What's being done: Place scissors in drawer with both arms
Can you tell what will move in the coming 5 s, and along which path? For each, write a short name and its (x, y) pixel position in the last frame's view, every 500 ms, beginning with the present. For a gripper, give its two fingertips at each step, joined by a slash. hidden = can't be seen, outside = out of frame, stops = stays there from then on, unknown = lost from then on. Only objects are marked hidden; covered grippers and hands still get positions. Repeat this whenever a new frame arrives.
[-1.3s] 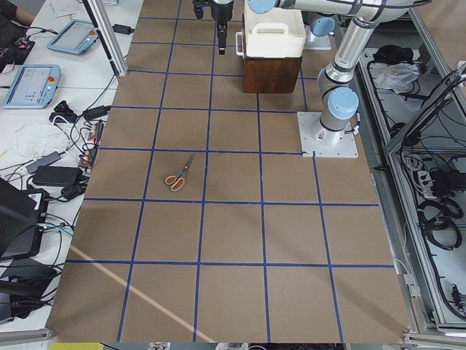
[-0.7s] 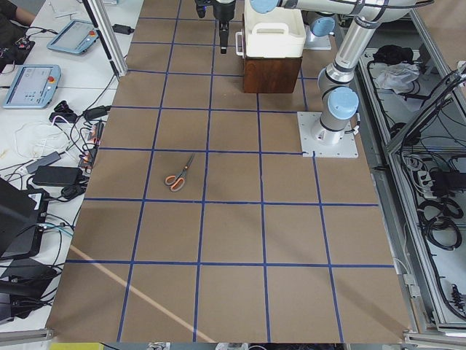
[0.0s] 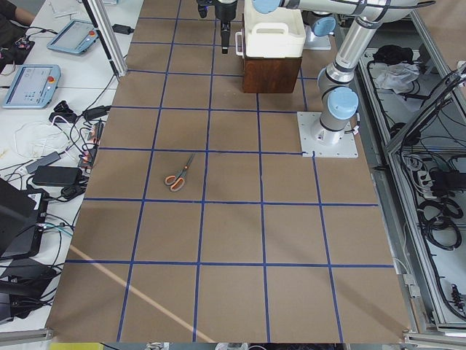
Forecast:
wooden drawer with white handle: (261, 46) (261, 46) (261, 46) (261, 46) (261, 46) (261, 46) (261, 46) (260, 46) (258, 46) (253, 47) (246, 47)
robot's left gripper: (225, 54)/(225, 39) (228, 54)/(228, 40) (228, 54)/(228, 39) (229, 57)/(229, 42) (226, 60)/(227, 45) (220, 76)/(224, 60) (216, 95)/(223, 78) (212, 120)/(221, 103) (197, 145)/(212, 130) (183, 161)/(203, 154) (175, 164)/(197, 162)
robot's right gripper: (225, 6)/(218, 1) (226, 16)/(212, 17) (229, 30)/(214, 35) (232, 38)/(217, 44) (235, 42)/(221, 48) (237, 44)/(224, 50) (236, 40)/(223, 46) (238, 41)/(225, 46) (238, 44)/(226, 49) (232, 46)/(224, 49) (224, 45)/(219, 47)

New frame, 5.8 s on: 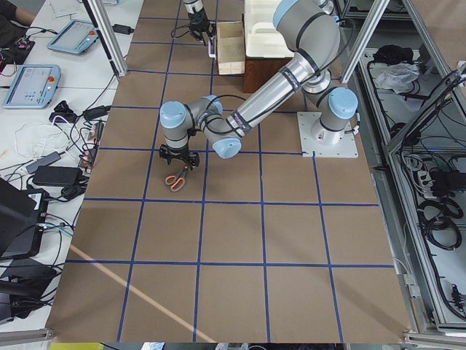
orange-handled scissors: (179, 175) (179, 175) (178, 175) (178, 176) (177, 164) (177, 150) (183, 114) (192, 84) (200, 61) (204, 50) (211, 41)
wooden drawer with white handle: (234, 48) (231, 49) (227, 50) (224, 50) stops
robot's left gripper: (171, 163)/(192, 168) (172, 170)/(188, 178) (173, 170)/(189, 178) (178, 172)/(185, 176) (179, 168)/(186, 171) (178, 147)/(184, 149) (183, 104)/(190, 105) (194, 73)/(201, 73) (200, 57)/(207, 57) (200, 51)/(207, 51) (209, 41)/(215, 41)
robot's right gripper: (212, 45)/(207, 47) (205, 45)/(200, 47) (201, 47)/(195, 48) (199, 45)/(193, 47) (201, 28)/(184, 28) (206, 16)/(193, 9) (218, 3)/outside (218, 0)/outside stops

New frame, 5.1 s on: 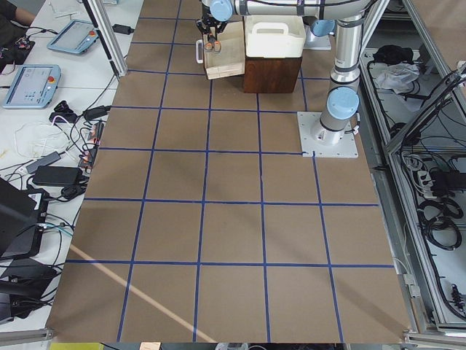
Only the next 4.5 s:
orange-handled scissors: (212, 40) (221, 43) (226, 46) (226, 50) (226, 54) stops
robot's left gripper: (210, 41)/(216, 40) (220, 40)/(226, 39) (225, 47)/(231, 46) (226, 53)/(232, 51) (218, 48)/(232, 46) (213, 43)/(230, 39) (208, 42)/(226, 36) (208, 50)/(221, 39) (216, 59)/(221, 45) (227, 58)/(228, 42)
robot's right gripper: (217, 1)/outside (217, 1)/outside (217, 1)/outside (217, 1)/outside (217, 1)/outside (206, 6)/outside (193, 20)/(193, 10) (189, 32)/(191, 22) (202, 12)/(203, 2) (215, 2)/outside

